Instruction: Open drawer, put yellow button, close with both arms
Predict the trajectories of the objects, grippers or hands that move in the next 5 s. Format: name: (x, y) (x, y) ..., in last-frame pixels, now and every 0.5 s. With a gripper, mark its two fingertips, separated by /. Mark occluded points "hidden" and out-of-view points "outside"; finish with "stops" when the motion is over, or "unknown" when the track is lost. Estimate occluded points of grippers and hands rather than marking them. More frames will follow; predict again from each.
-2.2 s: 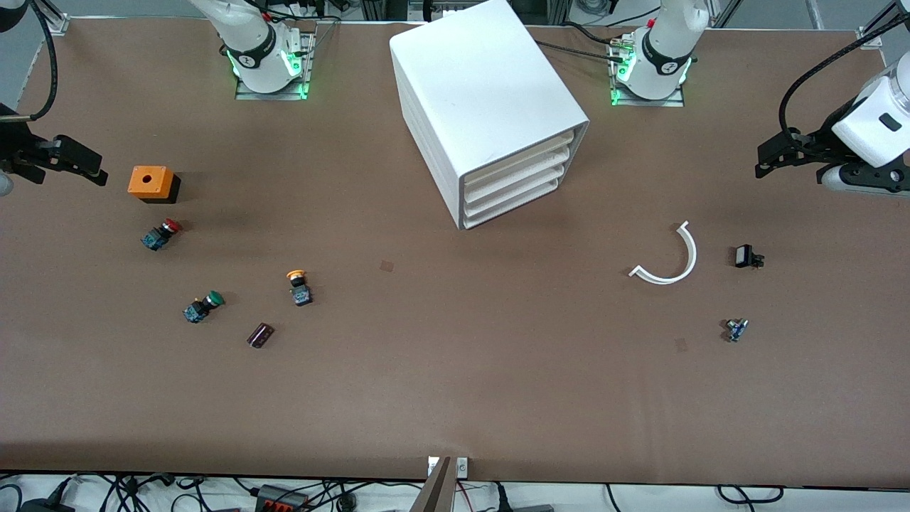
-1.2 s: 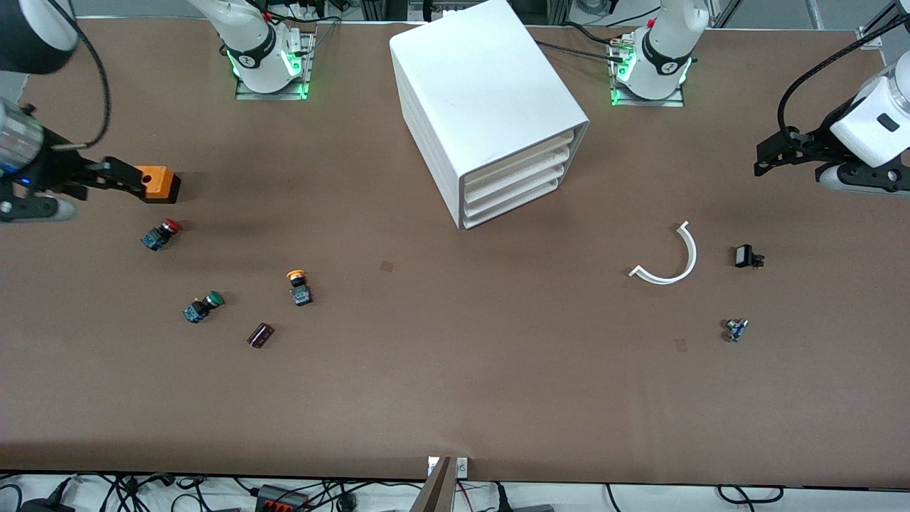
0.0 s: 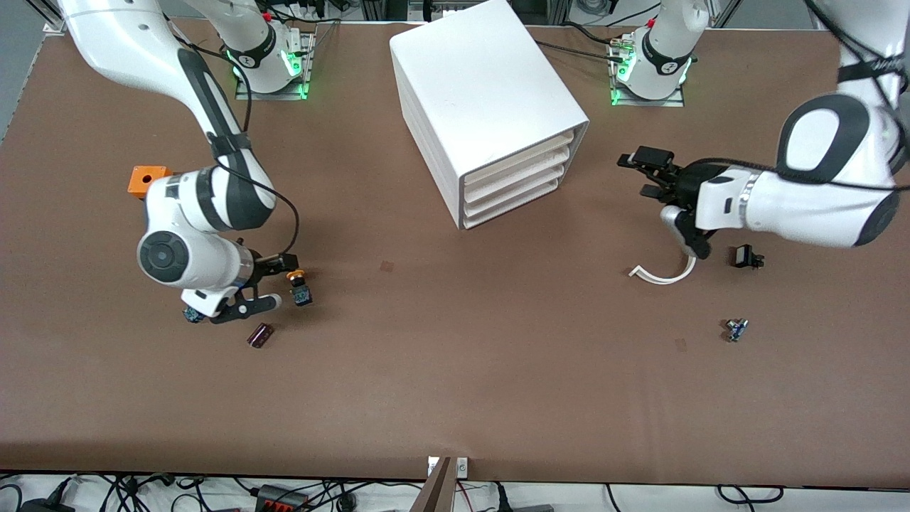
yellow push button: (299, 287) (299, 287) (299, 287) (299, 287) hidden hidden hidden (381, 270) (440, 233) (481, 202) (513, 196)
white drawer: (496, 110) (496, 110) (496, 110) (496, 110) (498, 113) (500, 118) (507, 132) (523, 164) (528, 172) stops
robot's left gripper: (621, 161)/(643, 189) (582, 164)/(585, 187) (554, 153)/(549, 172) (545, 148)/(539, 163) (536, 140)/(532, 151) (535, 147)/(533, 149) (546, 170)/(545, 172) (560, 203)/(559, 205) (571, 213)/(568, 223) (610, 205)/(613, 222) (654, 209)/(686, 215)
robot's right gripper: (249, 277)/(288, 267) (274, 289)/(310, 278) (282, 293)/(317, 282) (291, 292)/(312, 285) (288, 299)/(305, 293) (278, 311)/(298, 302) (313, 302)/(333, 292) (373, 273)/(394, 263) (429, 234)/(451, 226) (470, 206)/(491, 197) (505, 201)/(524, 191)

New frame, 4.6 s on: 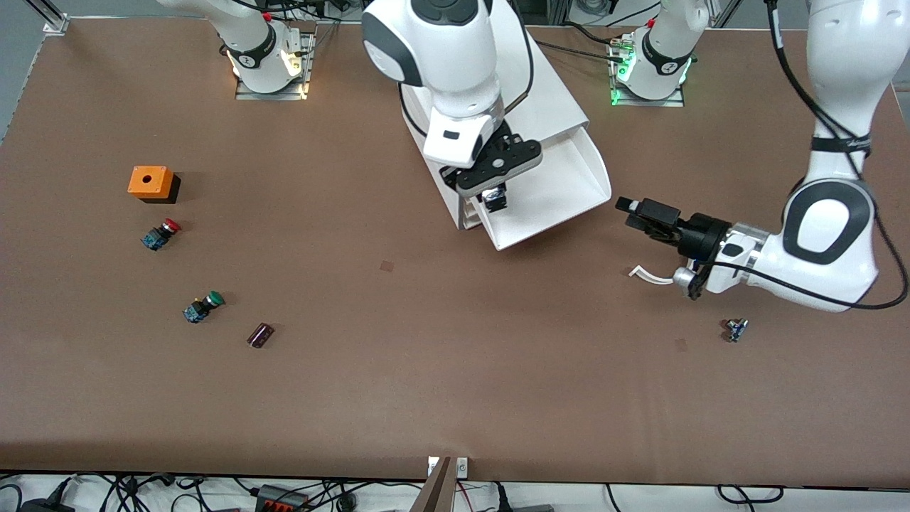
yellow push button: (492, 195) (519, 196) (528, 196) (531, 195) (533, 196) (532, 195) (531, 193) (530, 192) (530, 191) (520, 175) (509, 158)
white drawer: (528, 172) (528, 172) (528, 172) (528, 172) (528, 172) (528, 172) (528, 172) (528, 172) (528, 171) (518, 154) (506, 131)
robot's left gripper: (618, 203)/(628, 218) (662, 217)/(697, 221) (675, 237)/(719, 235) (692, 242)/(737, 239) (691, 241)/(737, 238) (690, 243)/(736, 239) (632, 257)/(677, 246) (561, 258)/(602, 245) (541, 244)/(580, 231) (528, 219)/(567, 208) (508, 200)/(547, 188)
robot's right gripper: (481, 199)/(501, 190) (508, 202)/(527, 192) (517, 200)/(535, 191) (519, 199)/(536, 190) (510, 200)/(542, 183) (479, 206)/(526, 189) (346, 249)/(398, 244) (208, 290)/(259, 291) (133, 289)/(183, 295) (65, 237)/(120, 246) (21, 199)/(81, 204)

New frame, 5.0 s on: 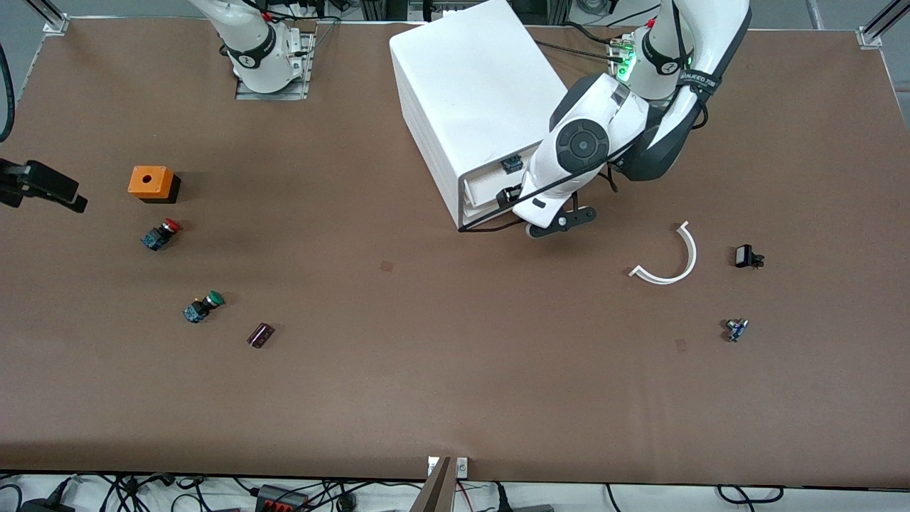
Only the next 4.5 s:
white drawer: (506, 132) (498, 112) stops
robot's left gripper: (509, 201)/(547, 189) (498, 189)/(536, 177) (495, 185)/(533, 174) (508, 194)/(549, 184) (601, 230)/(649, 226) (698, 220)/(753, 224) (763, 197)/(819, 203) (783, 194)/(841, 202) stops
robot's right gripper: (22, 201)/(82, 206) (39, 186)/(97, 191) (44, 180)/(101, 185) (42, 175)/(100, 179) (40, 169)/(98, 174) (42, 169)/(100, 174) (56, 166)/(112, 170) (57, 167)/(113, 171) stops

